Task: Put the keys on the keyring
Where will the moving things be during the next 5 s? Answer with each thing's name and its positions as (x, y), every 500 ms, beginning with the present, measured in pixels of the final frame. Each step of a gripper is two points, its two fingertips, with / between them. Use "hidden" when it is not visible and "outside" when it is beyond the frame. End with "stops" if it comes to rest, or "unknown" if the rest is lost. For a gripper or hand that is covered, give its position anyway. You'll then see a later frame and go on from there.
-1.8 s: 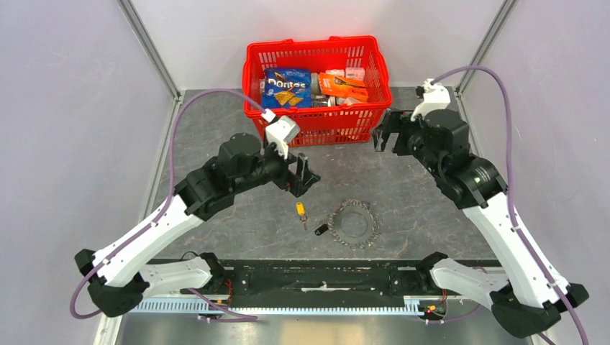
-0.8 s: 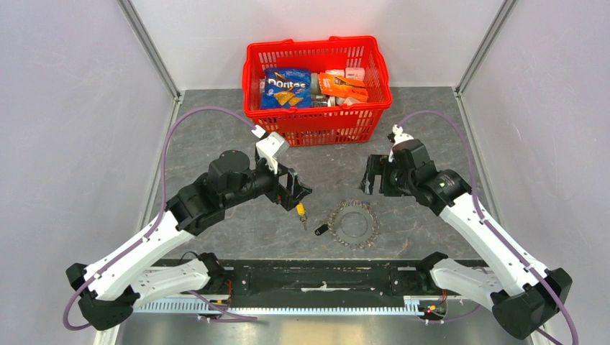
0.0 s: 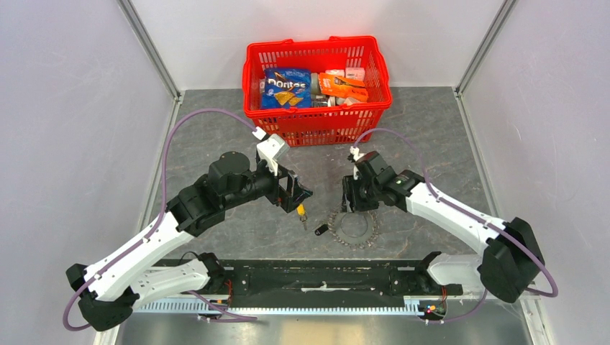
robot's right gripper: (342, 211)/(354, 209) (340, 212)/(350, 210) (330, 211)/(339, 208) (328, 210)/(336, 206) (329, 209)/(335, 205) (329, 211)/(335, 207) (334, 210)/(339, 207) stops

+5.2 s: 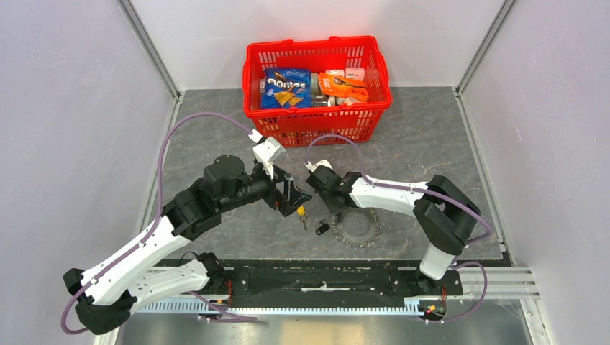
large metal keyring disc with small rings: (356, 223) (356, 223) (356, 223) (356, 223) (354, 221) (337, 215) (331, 214) (331, 230) (334, 232) (320, 225) (323, 225)
robot's left gripper: (292, 176)/(311, 195) (292, 176)/(310, 195) (292, 176)/(310, 195) (291, 176)/(310, 195) (292, 177)/(310, 196) (301, 182)/(314, 204) (314, 187)/(320, 212) (322, 188)/(321, 215) (327, 193)/(323, 214) (327, 201)/(325, 210) (326, 203)/(325, 207)
robot's right gripper: (336, 207)/(341, 204) (337, 208)/(341, 206) (338, 208)/(340, 206) (340, 206)/(340, 206) (341, 199)/(341, 199) (346, 201)/(346, 201) (345, 203)/(345, 203) (342, 215)/(342, 215) (334, 207)/(334, 207) (328, 202)/(328, 202) (328, 202)/(328, 202)

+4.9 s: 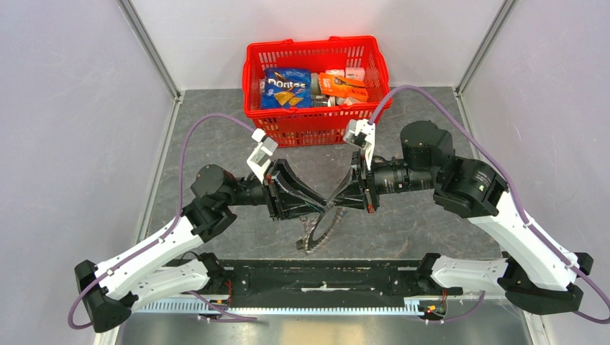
large metal keyring disc with small rings: (321, 226) (330, 224) (329, 225) (321, 228) (320, 235) (309, 247) (297, 255) (288, 262) (283, 261) (278, 261) (277, 263)
robot's left gripper: (327, 203)/(325, 208) (325, 205)/(325, 206) (326, 206)/(325, 207) (325, 206)/(325, 206) (324, 211)/(324, 211) (310, 224)/(310, 224) (290, 241)/(290, 241) (286, 241)/(286, 241) (279, 244)/(279, 244) (273, 248)/(273, 248) (273, 248)/(273, 248)
robot's right gripper: (328, 202)/(328, 202) (331, 203)/(331, 203) (329, 205)/(329, 205) (328, 204)/(328, 204) (338, 209)/(338, 197) (338, 205)/(341, 191) (327, 202)/(333, 191) (320, 203)/(328, 193) (311, 211)/(321, 205) (305, 216)/(316, 208) (300, 214)/(311, 205)

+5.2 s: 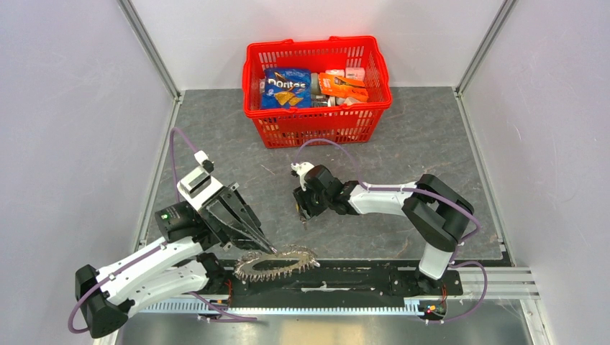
large metal keyring disc with small rings: (276, 264) (277, 264) (278, 265) (276, 266) (277, 266) (281, 264) (283, 257) (283, 250) (284, 246) (277, 233) (287, 213)
key with yellow tag: (301, 214) (301, 214) (299, 219) (303, 218) (318, 211) (331, 214) (335, 212) (326, 217) (318, 226) (318, 212) (320, 193)
robot's left gripper: (272, 249)/(272, 249) (273, 248)/(273, 248) (273, 248)/(273, 248) (274, 248)/(274, 248) (273, 248)/(273, 248) (279, 245)/(279, 245) (280, 236)/(280, 236) (281, 226)/(281, 226) (282, 228)/(282, 228) (276, 210)/(276, 210) (282, 187)/(282, 187)
robot's right gripper: (301, 213)/(309, 206) (300, 217)/(306, 211) (305, 216)/(305, 216) (307, 211)/(307, 211) (323, 209)/(323, 209) (341, 207)/(341, 207) (337, 207)/(337, 207) (330, 207)/(330, 207) (325, 218)/(325, 218) (324, 203)/(324, 203) (324, 184)/(324, 184)

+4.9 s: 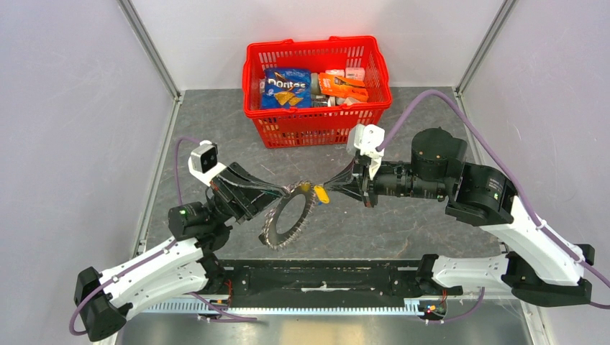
large metal keyring disc with small rings: (289, 215) (276, 199) (279, 194) (277, 196) (269, 196) (269, 196) (269, 196) (270, 196) (271, 197) (274, 200) (287, 215)
key with yellow tag: (322, 193) (307, 195) (288, 201) (285, 186) (281, 188) (281, 188) (282, 186) (282, 186) (283, 185) (286, 184) (296, 186)
robot's left gripper: (282, 190)/(282, 190) (272, 172)/(272, 172) (277, 170)/(277, 170) (273, 172)/(273, 172) (272, 172)/(272, 172) (272, 172)/(272, 172) (273, 172)/(273, 172) (273, 171)/(273, 171) (274, 171)/(274, 171) (275, 172)/(275, 172) (288, 185)/(288, 185)
robot's right gripper: (325, 185)/(325, 185) (316, 188)/(316, 188) (290, 195)/(290, 195) (289, 182)/(289, 182) (285, 178)/(285, 178) (284, 177)/(284, 177) (284, 175)/(284, 175) (284, 177)/(284, 177) (285, 175)/(285, 175) (286, 172)/(286, 172) (290, 174)/(290, 174)

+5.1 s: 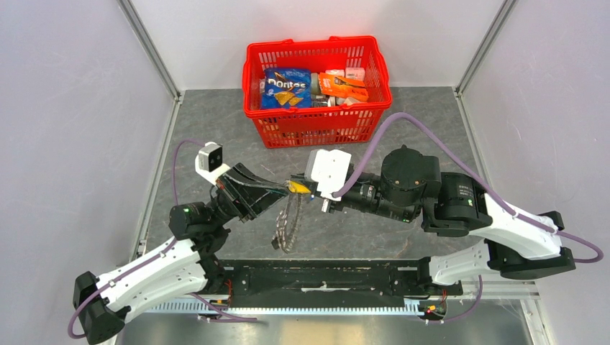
large metal keyring disc with small rings: (289, 217) (293, 228) (293, 239) (282, 245) (280, 245) (284, 247) (284, 248) (284, 247) (285, 246) (285, 239) (285, 234)
key with yellow tag: (297, 187) (304, 201) hidden hidden hidden (289, 222) (289, 221) (288, 219) (290, 215) (290, 205) (291, 197)
robot's left gripper: (289, 189)/(289, 189) (295, 202)/(295, 202) (296, 211)/(296, 211) (285, 222)/(285, 222) (282, 228)/(282, 228) (283, 228)/(283, 228) (280, 230)/(280, 230) (277, 230)/(277, 230) (285, 222)/(285, 222) (284, 214)/(284, 214) (287, 208)/(287, 208)
robot's right gripper: (291, 177)/(291, 177) (300, 193)/(300, 193) (289, 201)/(289, 201) (274, 210)/(274, 210) (268, 215)/(268, 215) (277, 212)/(274, 203) (289, 200)/(286, 183) (324, 190)/(326, 169) (301, 215)/(305, 196) (309, 218)/(311, 203) (288, 218)/(292, 205)

